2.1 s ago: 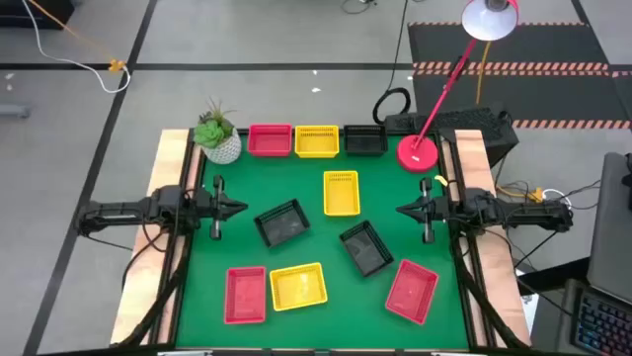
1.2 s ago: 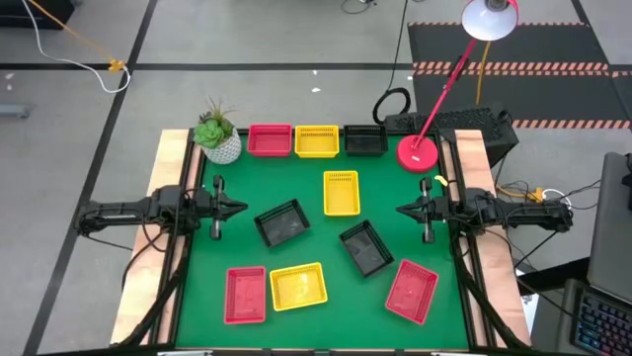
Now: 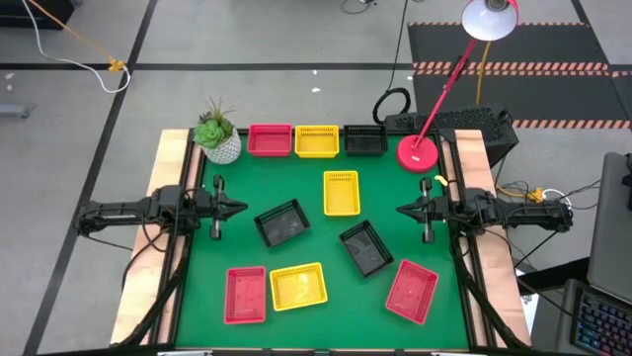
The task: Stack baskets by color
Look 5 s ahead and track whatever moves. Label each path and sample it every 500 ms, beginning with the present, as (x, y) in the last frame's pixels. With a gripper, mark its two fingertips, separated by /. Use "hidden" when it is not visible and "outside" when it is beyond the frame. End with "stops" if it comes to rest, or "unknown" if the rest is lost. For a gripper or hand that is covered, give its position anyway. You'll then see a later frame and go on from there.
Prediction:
robot's left gripper: (248, 207)/(247, 208) (248, 207)/(247, 208) (248, 207)/(247, 208) (247, 206)/(247, 208) (243, 208)/(243, 210) (235, 196)/(234, 198) (226, 179)/(226, 181) (223, 175)/(223, 178) stops
robot's right gripper: (395, 211)/(395, 211) (395, 211)/(395, 211) (395, 211)/(395, 211) (395, 211)/(395, 211) (395, 211)/(395, 211) (395, 211)/(395, 211) (395, 211)/(395, 211) (395, 211)/(395, 211) (403, 202)/(403, 202) (411, 183)/(411, 183) (405, 173)/(405, 173)

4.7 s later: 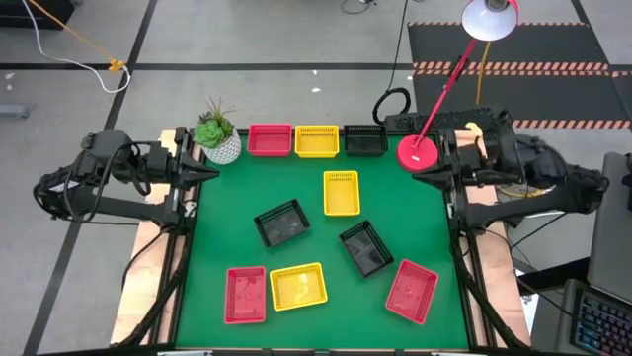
robot's left gripper: (222, 172)/(222, 174) (223, 173)/(222, 175) (227, 164)/(227, 166) (244, 147)/(244, 153) (253, 168)/(254, 173) (261, 184)/(262, 189) (288, 195)/(288, 200) (294, 185)/(295, 190) stops
robot's right gripper: (412, 176)/(412, 176) (402, 175)/(402, 175) (400, 172)/(400, 172) (400, 172)/(400, 172) (383, 187)/(383, 187) (374, 188)/(374, 188) (372, 171)/(372, 171) (360, 169)/(361, 168) (353, 174)/(359, 168) (355, 183)/(362, 177) (353, 186)/(361, 181)

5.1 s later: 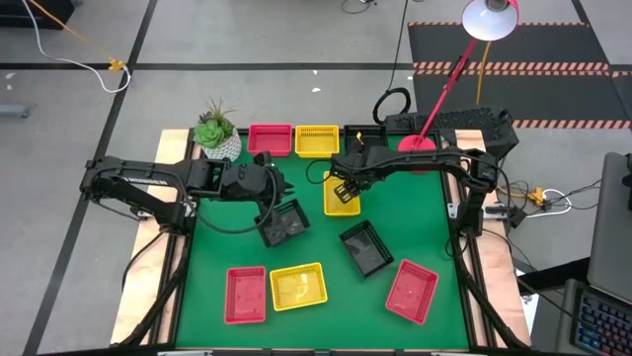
yellow basket: (342, 193) (345, 194) (348, 200) (350, 187) (350, 174) (350, 172) (348, 175) stops
robot's left gripper: (294, 187)/(295, 192) (296, 186)/(297, 191) (296, 186)/(297, 191) (296, 186)/(297, 191) (300, 185)/(301, 190) (315, 192)/(315, 200) (332, 187)/(329, 200) (331, 182)/(330, 189) (329, 184)/(327, 188) stops
robot's right gripper: (353, 186)/(361, 181) (355, 187)/(359, 184) (354, 185)/(354, 184) (354, 168)/(355, 168) (355, 155)/(355, 155) (352, 154)/(352, 153) (346, 157)/(346, 157) (346, 158)/(346, 157) (344, 160)/(345, 160) (342, 161)/(342, 161) (336, 160)/(340, 153)

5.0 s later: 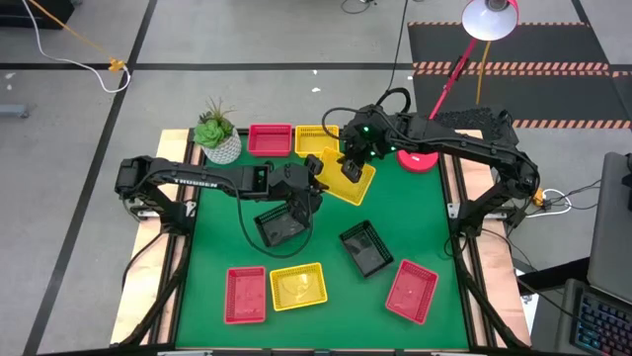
yellow basket: (345, 177) (338, 170) (335, 147) (327, 132) (322, 123) (324, 116) (322, 105) (317, 111) (321, 130) stops
robot's left gripper: (328, 187)/(328, 188) (326, 184)/(325, 184) (326, 163)/(326, 164) (320, 147)/(320, 147) (315, 140)/(315, 141) (316, 138)/(316, 139) (314, 111)/(314, 111) (312, 129)/(312, 130) (315, 144)/(315, 144) stops
robot's right gripper: (336, 160)/(340, 153) (341, 147)/(349, 132) (373, 172)/(381, 155) (367, 205)/(374, 188) stops

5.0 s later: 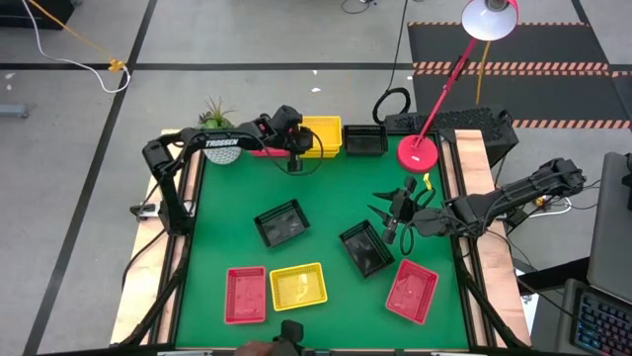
robot's left gripper: (312, 147)/(312, 147) (311, 144)/(311, 149) (312, 141)/(312, 151) (302, 140)/(302, 145) (276, 155)/(276, 157) (271, 198)/(271, 198) (267, 225)/(267, 226) (257, 239)/(256, 240) (249, 267)/(244, 279) (231, 290)/(217, 300) (232, 293)/(223, 298)
robot's right gripper: (368, 203)/(372, 193) (368, 203)/(372, 193) (367, 203)/(372, 193) (367, 203)/(372, 193) (366, 206)/(370, 196) (365, 211)/(368, 201) (364, 220)/(366, 210) (373, 239)/(374, 228) (373, 250)/(375, 239) (370, 253)/(370, 242) (370, 253)/(370, 242)

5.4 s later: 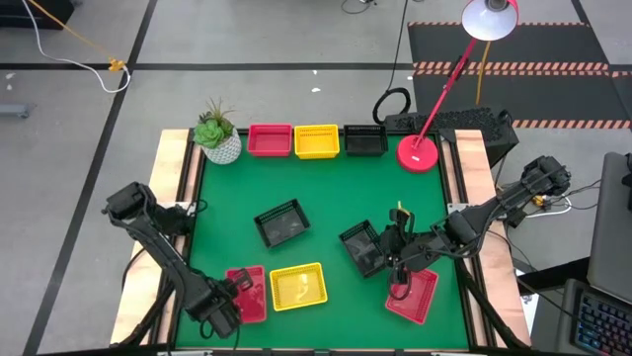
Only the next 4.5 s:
pink basket: (246, 295) (251, 289) (257, 283) (269, 250) (284, 211) (288, 169) (279, 132) (269, 113) (267, 115) (268, 123)
robot's left gripper: (229, 293)/(225, 296) (232, 299)/(231, 300) (240, 298)/(239, 298) (257, 263)/(256, 263) (272, 221)/(272, 221) (274, 178)/(274, 179) (270, 143)/(270, 143) (260, 124)/(260, 124) (264, 127)/(264, 128) (263, 135)/(263, 136)

